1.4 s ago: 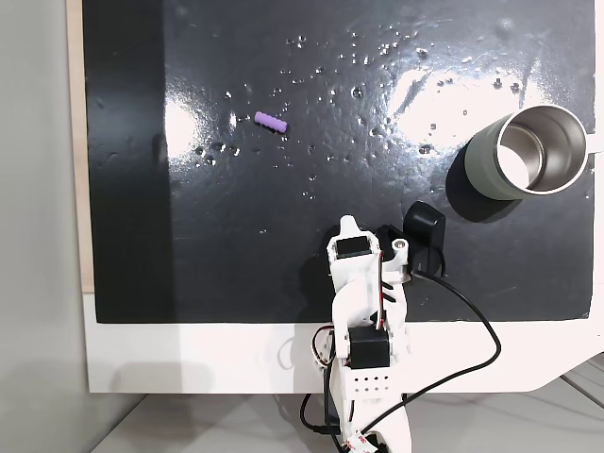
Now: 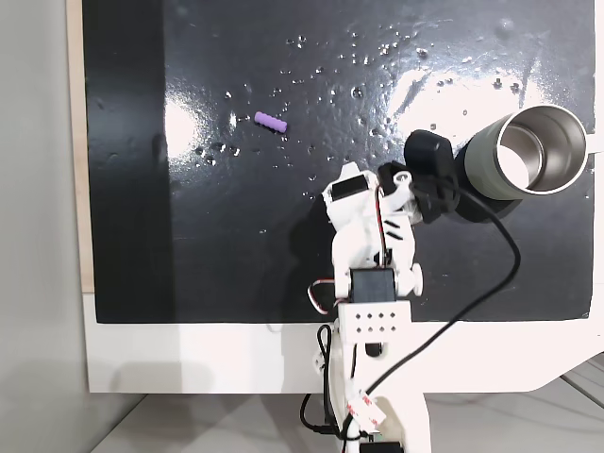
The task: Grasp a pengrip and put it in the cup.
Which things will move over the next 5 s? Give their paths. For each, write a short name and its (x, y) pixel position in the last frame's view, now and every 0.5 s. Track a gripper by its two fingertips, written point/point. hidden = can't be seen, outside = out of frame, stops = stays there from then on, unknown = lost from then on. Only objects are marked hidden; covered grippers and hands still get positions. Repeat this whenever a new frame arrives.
gripper: (358, 164)/(358, 164) (349, 96)/(349, 96) (327, 85)/(327, 85) (315, 81)/(315, 81) (298, 99)/(284, 100) (296, 114)/(270, 128) (293, 108)/(269, 128) (296, 111)/(272, 133) (284, 111)/(271, 125) (284, 113)/(284, 114) (314, 74)/(313, 75)

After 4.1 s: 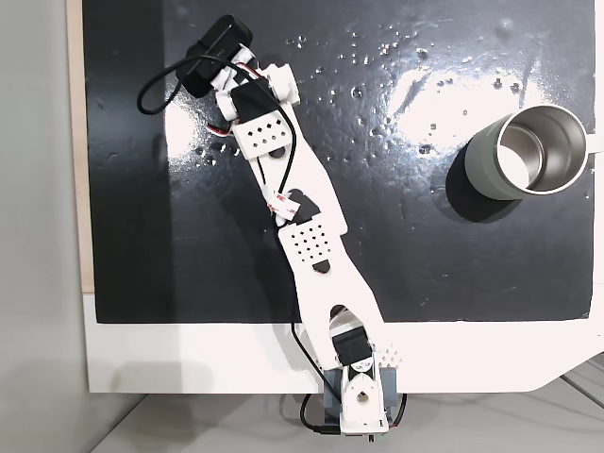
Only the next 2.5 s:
gripper: (284, 112)/(274, 122) (284, 110)/(283, 111) (333, 57)/(332, 58) (557, 92)/(556, 92) (601, 117)/(600, 117) (602, 120)/(539, 100)

